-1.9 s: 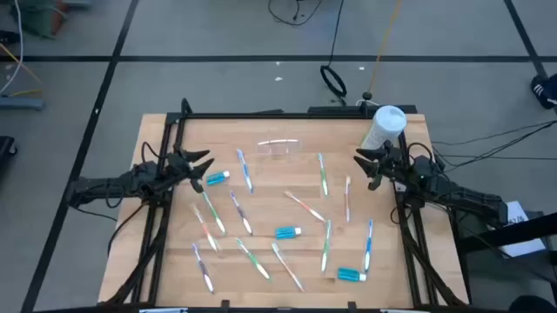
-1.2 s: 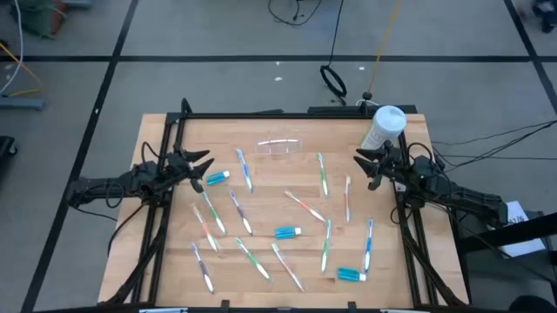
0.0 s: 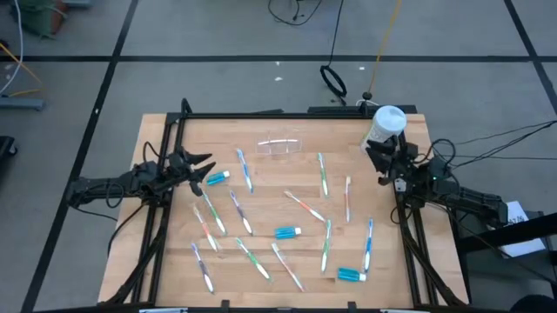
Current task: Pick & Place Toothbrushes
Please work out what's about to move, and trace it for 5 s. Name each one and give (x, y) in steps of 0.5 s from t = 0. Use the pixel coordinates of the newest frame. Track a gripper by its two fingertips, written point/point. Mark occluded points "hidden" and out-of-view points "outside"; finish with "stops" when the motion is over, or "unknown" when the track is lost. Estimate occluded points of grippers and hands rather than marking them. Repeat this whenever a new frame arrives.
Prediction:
robot's left gripper: (213, 155)/(216, 163) (212, 149)/(216, 157) (221, 159)/(227, 166) (196, 189)/(206, 191) (202, 200)/(211, 199) (199, 206)/(208, 205) (200, 205)/(209, 204) (208, 198)/(216, 198) (205, 200)/(214, 200) (219, 199)/(227, 200) (222, 201)/(230, 203)
robot's right gripper: (365, 150)/(366, 144) (350, 159)/(352, 153) (346, 161)/(349, 154) stops

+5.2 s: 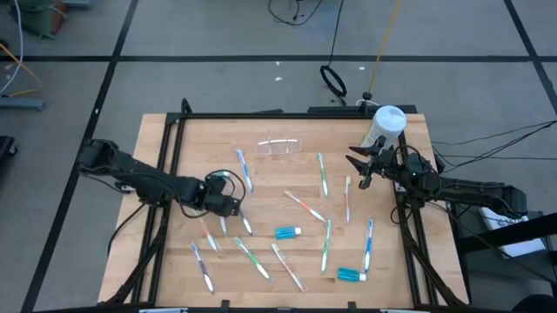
green and white toothbrush: (218, 212) (218, 212) (217, 213) (232, 177) (247, 141) (259, 120) (262, 124) (264, 128) (267, 128) stops
robot's left gripper: (221, 200)/(229, 202) (214, 204)/(223, 205) (214, 205)/(219, 205) (222, 184)/(223, 184) (247, 133)/(250, 135) (262, 117)/(264, 118) (263, 121)/(265, 122) (264, 128)/(266, 130) (248, 126)/(256, 133) (224, 154)/(227, 163) (224, 169)/(221, 178)

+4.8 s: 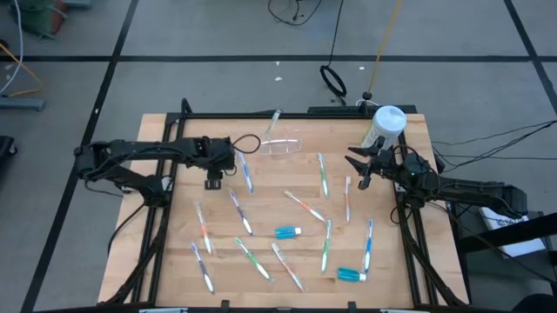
small blue mouthwash bottle: hidden hidden (218, 168) hidden hidden hidden hidden hidden hidden (282, 130) (281, 132)
robot's left gripper: (223, 164)/(222, 173) (223, 172)/(220, 180) (228, 169)/(225, 176) (219, 171)/(212, 180) (221, 171)/(212, 179) (218, 171)/(213, 177) (229, 167)/(226, 171) (286, 128)/(288, 134) (282, 122)/(284, 126) (282, 123)/(285, 126) (279, 126)/(282, 129)

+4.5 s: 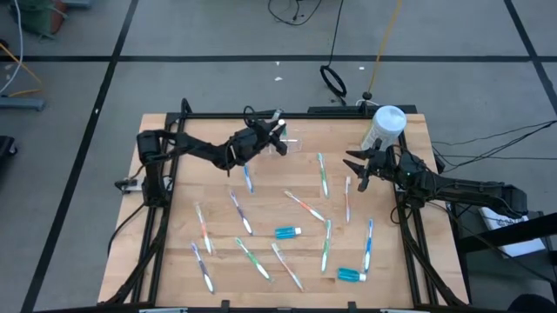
robot's left gripper: (282, 123)/(285, 126) (279, 126)/(282, 129) (278, 128)/(282, 130) (279, 128)/(284, 133) (278, 121)/(284, 127) (264, 127)/(269, 135) (226, 143)/(231, 151) (225, 158)/(229, 166) (225, 160)/(229, 168) (225, 160)/(229, 168) (232, 154)/(235, 163)
robot's right gripper: (343, 162)/(346, 155) (343, 162)/(346, 155) (343, 162)/(346, 155) (343, 162)/(346, 155) (343, 162)/(346, 155) (343, 162)/(346, 155) (344, 161)/(346, 155) (344, 159)/(347, 152) (358, 139)/(362, 133) (344, 158)/(344, 154) (315, 170)/(319, 165)

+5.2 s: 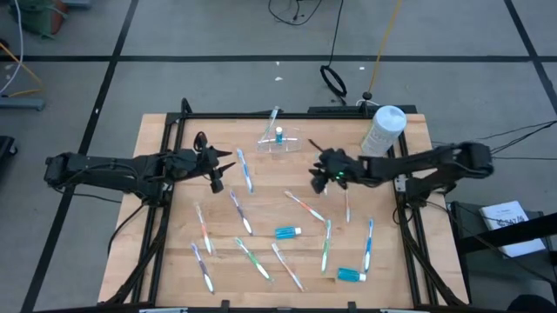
green and white toothbrush: (323, 175) (323, 175) (323, 175) (321, 173) (318, 172) (314, 163) (302, 127) (290, 113) (293, 122) (292, 125) (289, 125)
robot's left gripper: (233, 153)/(236, 162) (232, 150)/(236, 159) (233, 151)/(236, 160) (232, 153)/(235, 162) (232, 153)/(235, 162) (232, 153)/(235, 162) (233, 151)/(236, 160) (235, 145)/(239, 155) (235, 145)/(239, 155) (235, 158)/(238, 167) (227, 163)/(233, 167)
robot's right gripper: (309, 169)/(313, 164) (314, 166)/(319, 162) (314, 161)/(318, 158) (322, 160)/(327, 157) (323, 163)/(325, 162) (306, 154)/(306, 154) (301, 116)/(301, 116) (292, 108)/(292, 108) (290, 119)/(291, 119) (290, 125)/(294, 121) (289, 124)/(295, 118)

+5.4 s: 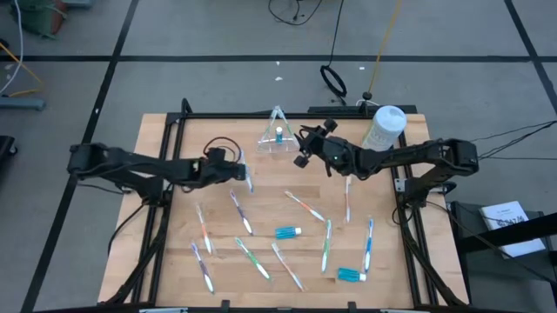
blue and white toothbrush: (245, 171) (246, 171) (247, 171) (247, 168) (244, 150) (253, 120) (265, 115) (266, 120) (267, 126) stops
robot's left gripper: (235, 165)/(242, 165) (238, 163)/(245, 163) (239, 158)/(246, 158) (246, 158)/(247, 158) (249, 132)/(249, 132) (251, 109)/(252, 110) (266, 106)/(267, 106) (269, 118)/(270, 119) (266, 123)/(268, 124) (262, 127)/(268, 133) (269, 143)/(272, 151)
robot's right gripper: (295, 133)/(301, 126) (295, 133)/(301, 126) (296, 131)/(301, 125) (296, 131)/(301, 124) (296, 133)/(301, 127) (296, 134)/(301, 127) (296, 134)/(301, 127) (295, 138)/(300, 131) (286, 161)/(289, 153) (295, 187)/(298, 175) (302, 214)/(303, 203)

